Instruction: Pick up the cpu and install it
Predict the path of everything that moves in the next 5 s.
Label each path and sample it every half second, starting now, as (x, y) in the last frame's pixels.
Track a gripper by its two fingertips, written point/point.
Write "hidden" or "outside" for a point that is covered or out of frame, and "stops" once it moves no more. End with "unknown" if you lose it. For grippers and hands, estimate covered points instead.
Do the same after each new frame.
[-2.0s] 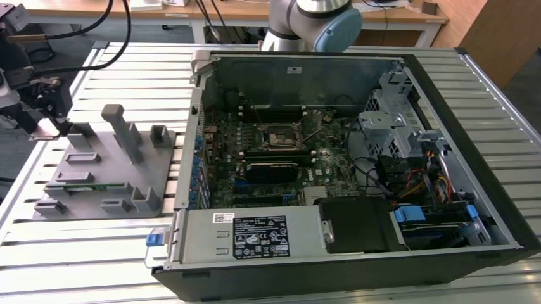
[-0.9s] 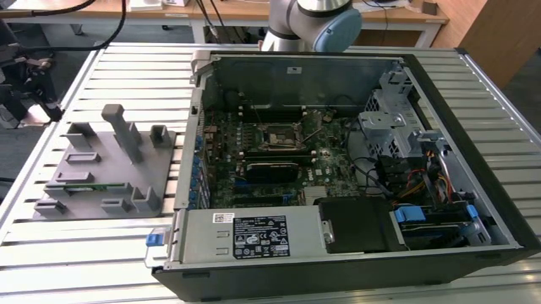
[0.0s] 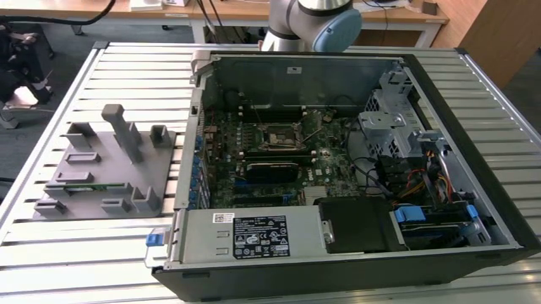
square silver CPU: (21, 98) (12, 86) (3, 73) (6, 67) (17, 65) (34, 66) (52, 66) (70, 67) (88, 68) (104, 68) (120, 68)
gripper: (45, 107)/(15, 106) (37, 95)/(5, 95) (28, 82)/outside (28, 76)/outside (45, 76)/(11, 76) (62, 76)/(29, 76) (79, 76)/(46, 76) (95, 76)/(63, 76) (112, 77)/(79, 77) (128, 77)/(96, 77) (142, 77)/(110, 77)

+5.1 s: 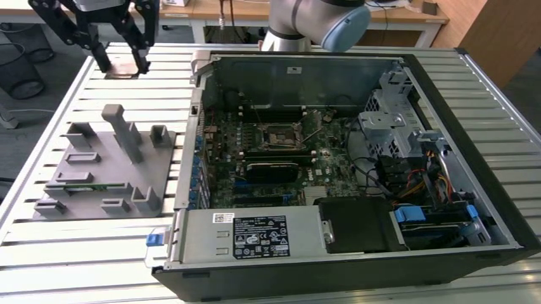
square silver CPU: (123, 68) (139, 69) (155, 69) (172, 69) (187, 69) (201, 69) (215, 69) (227, 69) (234, 68) (244, 68) (253, 67)
gripper: (145, 78)/(113, 77) (160, 78)/(129, 78) (176, 78)/(145, 78) (192, 78)/(161, 78) (207, 78)/(177, 78) (223, 78)/(193, 78) (235, 78)/(205, 78) (243, 78)/(213, 77) (250, 77)/(221, 76) (259, 76)/(230, 76) (269, 75)/(240, 75)

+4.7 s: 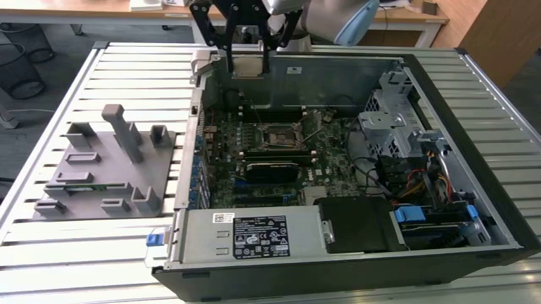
square silver CPU: (248, 68) (257, 67) (264, 66) (267, 66) stops
gripper: (263, 76)/(234, 75) (272, 75)/(243, 74) (278, 74)/(249, 74) (281, 74)/(253, 74) stops

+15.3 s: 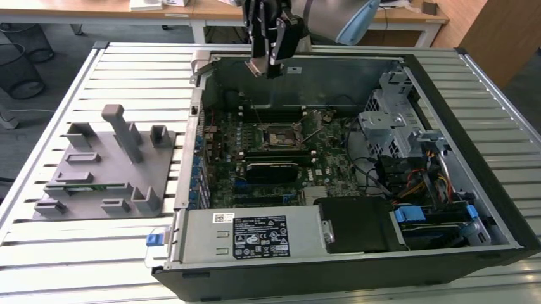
square silver CPU: (265, 65) (265, 65) (265, 65) (265, 66) (266, 67) (267, 69) (268, 72) (269, 75) (270, 78) (271, 81) (273, 84)
gripper: (271, 82)/(259, 66) (270, 82)/(259, 66) (268, 82)/(260, 66) (267, 83)/(261, 67) (266, 84)/(262, 67) (266, 85)/(263, 68) (267, 88)/(264, 71) (268, 92)/(264, 75) (270, 94)/(266, 78) (271, 96)/(267, 80) (274, 102)/(271, 86)

